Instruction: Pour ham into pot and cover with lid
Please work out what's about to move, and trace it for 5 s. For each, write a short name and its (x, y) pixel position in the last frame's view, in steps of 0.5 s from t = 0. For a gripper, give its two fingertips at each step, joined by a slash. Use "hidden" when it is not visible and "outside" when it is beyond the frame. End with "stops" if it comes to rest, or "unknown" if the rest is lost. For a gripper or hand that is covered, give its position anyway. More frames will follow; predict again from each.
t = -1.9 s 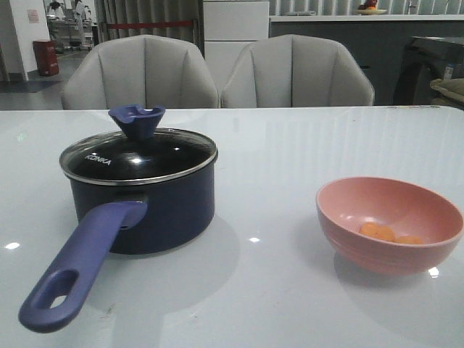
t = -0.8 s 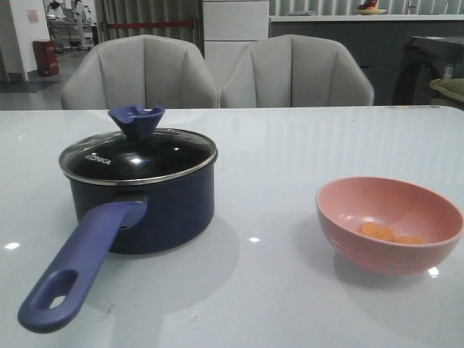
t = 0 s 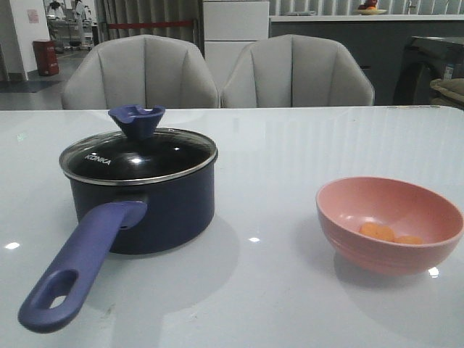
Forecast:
left gripper: outside outside outside outside outside (20, 53)/(99, 55) (75, 91)/(146, 98) (98, 118)/(165, 128) (108, 130)/(170, 139) (113, 130)/(171, 139) (116, 127)/(169, 135)

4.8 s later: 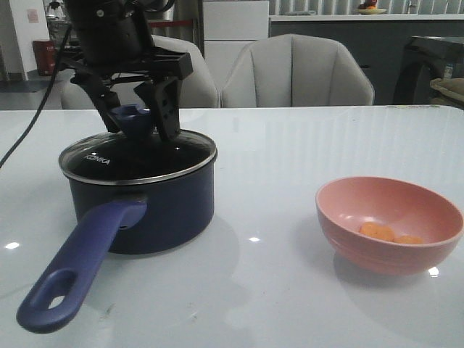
glass pot lid with blue knob: (138, 150) (139, 140) (135, 130) (88, 122) (22, 129) (3, 178) (5, 207) (7, 226) stops
left gripper: (115, 130)/(169, 138) (116, 119)/(170, 127) (113, 109)/(167, 116) (63, 101)/(120, 108) (4, 96)/(65, 101) outside outside outside outside outside outside

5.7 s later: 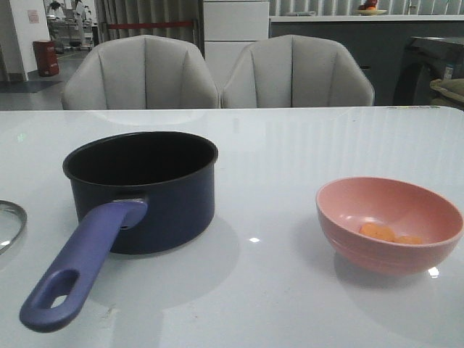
pink bowl: (389, 225) (389, 225) (389, 225) (389, 225) (389, 225) (389, 225) (389, 225) (389, 225) (381, 218) (318, 139) (187, 69)
orange ham slices: (387, 236) (387, 236) (387, 236) (387, 236) (387, 236) (387, 236) (387, 236) (387, 236) (380, 230) (314, 156) (191, 99)
right gripper: outside outside outside outside outside outside outside (424, 223)/(463, 226) (415, 221)/(438, 226) (349, 144)/(365, 149) (225, 70)/(240, 76)

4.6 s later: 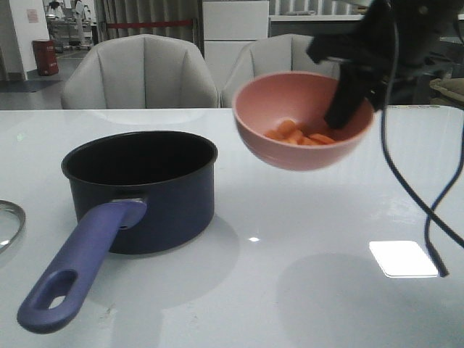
pink bowl: (303, 120) (158, 56) (139, 31) (136, 23) (134, 24) (129, 16) (171, 9) (264, 8) (366, 55) (414, 144) (406, 201)
orange ham slices: (299, 138) (164, 89) (145, 69) (145, 64) (146, 93) (144, 147) hidden hidden hidden hidden hidden
right gripper: (334, 125)/(349, 130) (197, 56)/(213, 62) (159, 22)/(174, 26) (157, 22)/(172, 24) (159, 38)/(174, 40) (154, 51)/(169, 53) (180, 11)/(194, 13) outside (389, 65)/(405, 73) (448, 145)/(461, 152) (431, 200)/(456, 205)

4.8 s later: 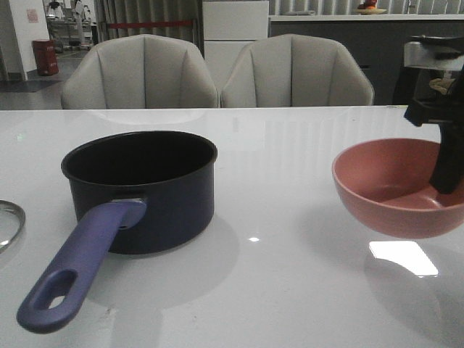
pink bowl: (407, 188) (403, 216) (397, 217) stops
right gripper: (441, 189)/(457, 196) (419, 214)/(455, 216) (423, 140)/(462, 139) (436, 35)/(463, 35) outside outside outside outside outside outside outside

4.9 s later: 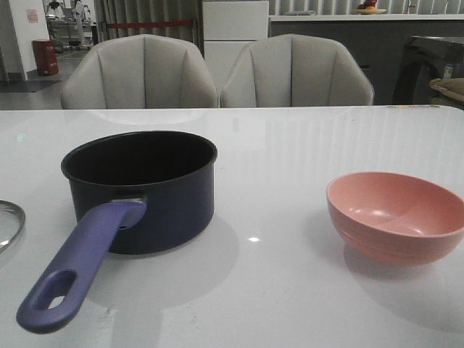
glass pot lid with blue knob: (7, 226) (7, 226) (7, 226) (7, 226) (7, 226) (7, 226) (7, 226) (8, 226) (9, 225) (9, 195) (12, 150)

